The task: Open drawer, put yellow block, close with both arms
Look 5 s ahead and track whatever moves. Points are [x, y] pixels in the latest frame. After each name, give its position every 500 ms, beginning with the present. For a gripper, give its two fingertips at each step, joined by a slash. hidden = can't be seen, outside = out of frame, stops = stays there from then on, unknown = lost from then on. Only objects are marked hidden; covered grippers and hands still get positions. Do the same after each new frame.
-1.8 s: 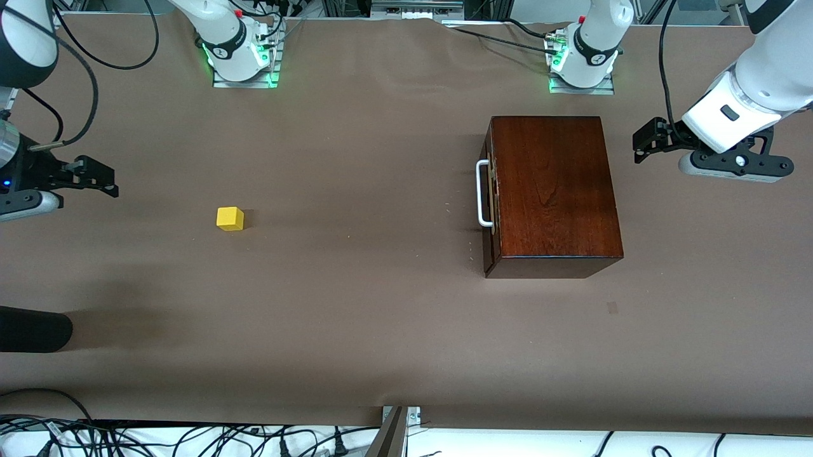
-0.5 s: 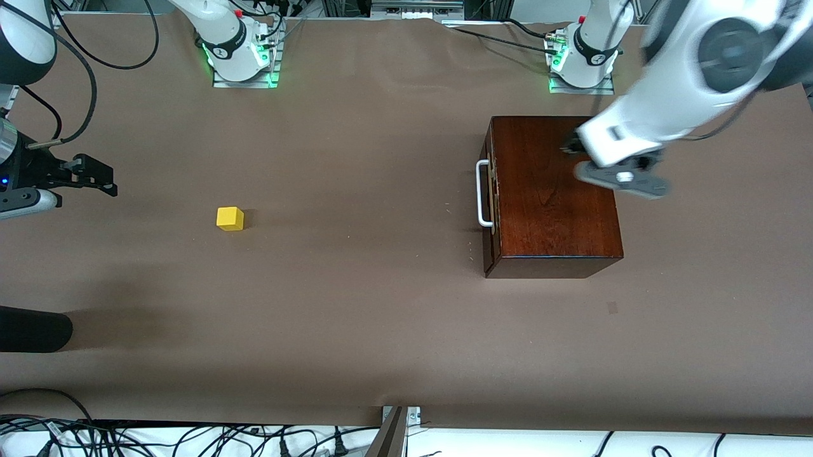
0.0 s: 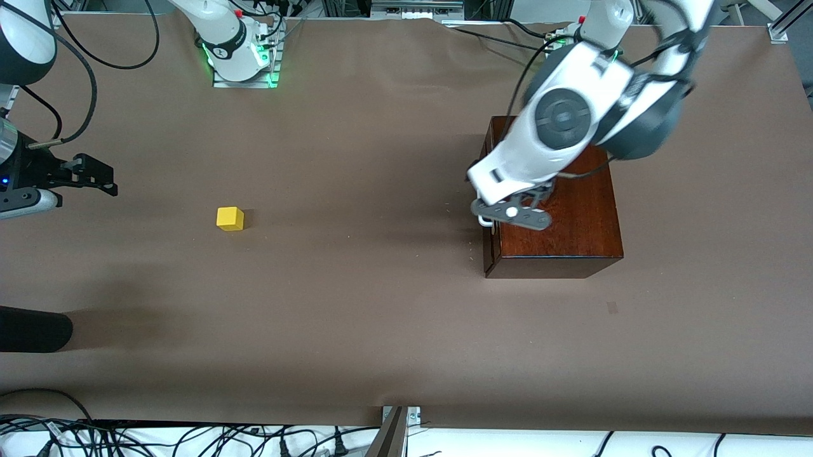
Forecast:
wooden drawer with white handle: [542, 193] [542, 193] [542, 193] [542, 193] [542, 193] [542, 193] [542, 193] [538, 193] [525, 193] [512, 193] [510, 193]
robot's left gripper: [478, 185]/[520, 195] [458, 196]/[498, 202] [455, 193]/[493, 195] [452, 197]/[489, 199] [450, 198]/[486, 200] [447, 196]/[483, 197] [448, 198]/[483, 199] [440, 201]/[474, 201] [426, 200]/[461, 201] [412, 199]/[447, 200] [411, 199]/[445, 200]

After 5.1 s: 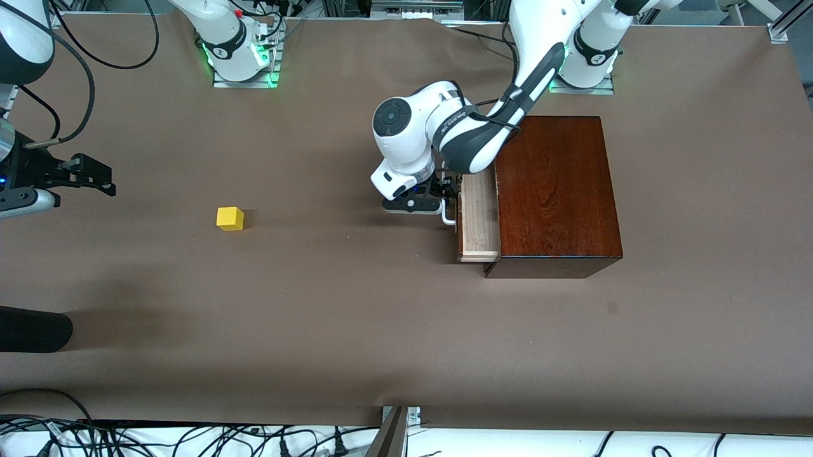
yellow block: [230, 218] [230, 218] [230, 218] [230, 218] [230, 218] [230, 218] [230, 219] [237, 218] [279, 204] [322, 190] [365, 176]
robot's left gripper: [411, 199]/[445, 200] [411, 199]/[445, 200] [408, 197]/[443, 198] [402, 187]/[438, 188] [447, 181]/[490, 179] [548, 195]/[599, 192] [644, 195]/[695, 200] [675, 190]/[730, 194] [675, 177]/[728, 180] [673, 177]/[727, 180] [668, 175]/[722, 179]
robot's right gripper: [61, 202]/[112, 192] [62, 202]/[113, 192] [103, 206]/[148, 196] [160, 220]/[200, 214] [188, 225]/[223, 222] [208, 223]/[240, 221] [217, 223]/[242, 221] [223, 223]/[242, 222] [211, 221]/[233, 216] [270, 207]/[291, 197] [350, 182]/[369, 166]

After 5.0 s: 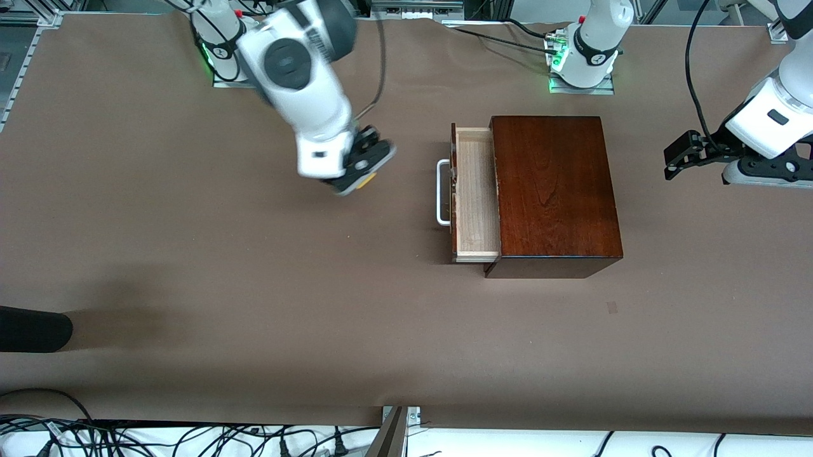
yellow block: [363, 176] [421, 160] [465, 150] [478, 155] [474, 167] [471, 173] [471, 176] [471, 180] stops
robot's left gripper: [668, 175]/[722, 179] [667, 174]/[721, 179] [667, 174]/[721, 179] [667, 174]/[721, 179] [665, 174]/[718, 179] [665, 174]/[718, 179] [665, 174]/[718, 179] [660, 173]/[714, 178] [661, 173]/[714, 178] [657, 172]/[711, 178] [579, 153]/[621, 179]
robot's right gripper: [347, 183]/[366, 167] [418, 166]/[433, 150] [462, 156]/[473, 139] [476, 166]/[484, 150] [474, 178]/[479, 161] [473, 182]/[477, 165] [472, 187]/[474, 170] [469, 192]/[473, 167] [466, 203]/[475, 172] [366, 227]/[395, 192] [207, 238]/[258, 206]

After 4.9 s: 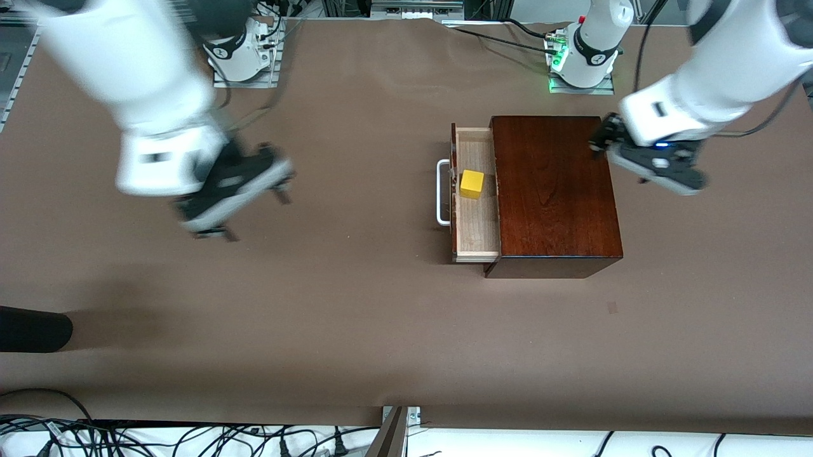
yellow block: [471, 184] [471, 184] [479, 184] [487, 185] [496, 185] hidden hidden hidden hidden hidden hidden
wooden drawer with white handle: [504, 193] [504, 193] [512, 193] [520, 193] [529, 193] [534, 193] [538, 193] stops
robot's left gripper: [597, 156]/[643, 178] [500, 146]/[518, 187] [405, 147]/[405, 184] [433, 170]/[430, 204] [460, 172]/[457, 207] [476, 172]/[476, 208] [470, 163]/[474, 200] [522, 154]/[550, 188] [629, 185]/[680, 209] [659, 182]/[712, 184] [652, 177]/[702, 181]
robot's right gripper: [241, 237]/[289, 203] [107, 194]/[163, 172] [75, 173]/[127, 158] [70, 170]/[123, 159] [67, 169]/[120, 158] [73, 164]/[125, 153] stops

